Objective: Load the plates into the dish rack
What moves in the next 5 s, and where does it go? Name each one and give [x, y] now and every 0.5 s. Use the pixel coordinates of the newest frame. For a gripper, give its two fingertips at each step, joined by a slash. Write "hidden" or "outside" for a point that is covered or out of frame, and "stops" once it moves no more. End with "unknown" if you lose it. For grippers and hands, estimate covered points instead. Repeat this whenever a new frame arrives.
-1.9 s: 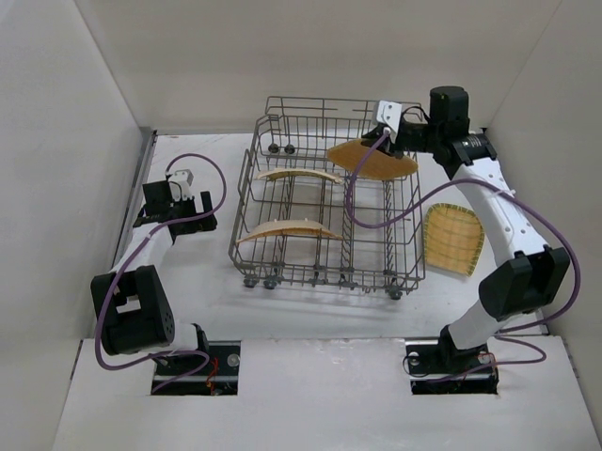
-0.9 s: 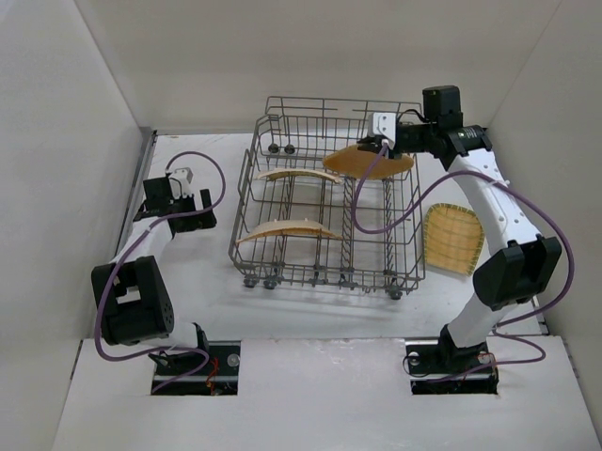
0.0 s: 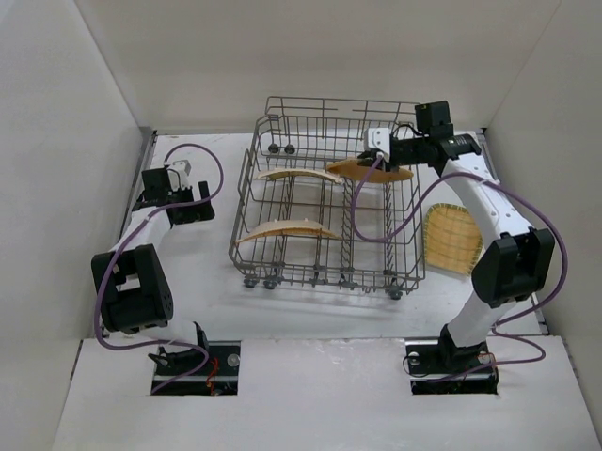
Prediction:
green-rimmed yellow woven plate: [453, 239] [453, 239] [453, 239] [453, 239] [453, 239] [453, 239] [453, 239] [451, 239] [442, 235] [487, 221] [486, 192]
robot's left gripper: [183, 217]/[213, 213] [188, 216]/[218, 213] [193, 212]/[223, 211] [192, 208]/[222, 206] [186, 202]/[215, 198] [187, 200]/[215, 193] [183, 186]/[211, 178] [188, 181]/[216, 175] [189, 181]/[217, 175] [200, 190]/[228, 184] [203, 205]/[231, 199]
robot's right gripper: [357, 164]/[357, 159] [364, 168]/[369, 139] [448, 148]/[473, 134] [483, 217]/[498, 227] [473, 229]/[483, 242] [474, 228]/[488, 238] [479, 232]/[494, 241] [472, 240]/[474, 241] [470, 234]/[472, 235] [515, 216]/[517, 217] [518, 184]/[520, 183]

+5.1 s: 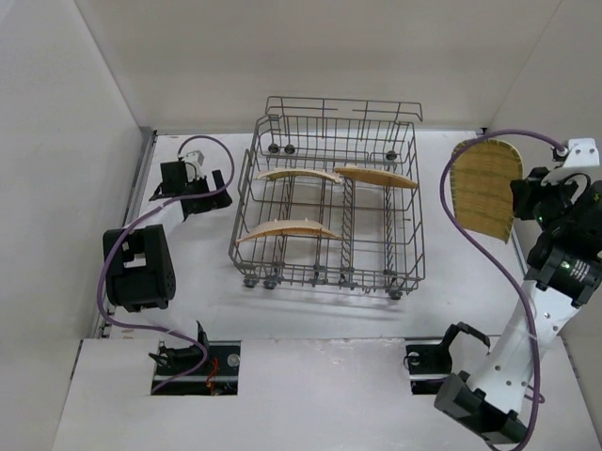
green-rimmed yellow woven plate: [485, 189] [419, 181] [381, 187] [372, 209] [372, 208] [371, 187] [368, 200] [368, 215] [371, 219] stops
robot's left gripper: [203, 206]/[231, 200] [185, 209]/[216, 203] [186, 212]/[217, 208] [182, 213]/[213, 208] [185, 217]/[215, 211] [187, 217]/[218, 211] [185, 215]/[216, 209] [184, 215]/[214, 209] [185, 212]/[215, 206] [190, 210]/[221, 205] [180, 210]/[212, 207]
robot's right gripper: [515, 180]/[517, 180] [440, 157]/[442, 155] [384, 164]/[386, 162] [372, 190]/[373, 188] [369, 193]/[369, 191] [372, 169]/[373, 167] [362, 193]/[362, 191] [359, 210]/[359, 208] [364, 229]/[367, 213] [373, 211]/[385, 185] [464, 186]/[502, 175]

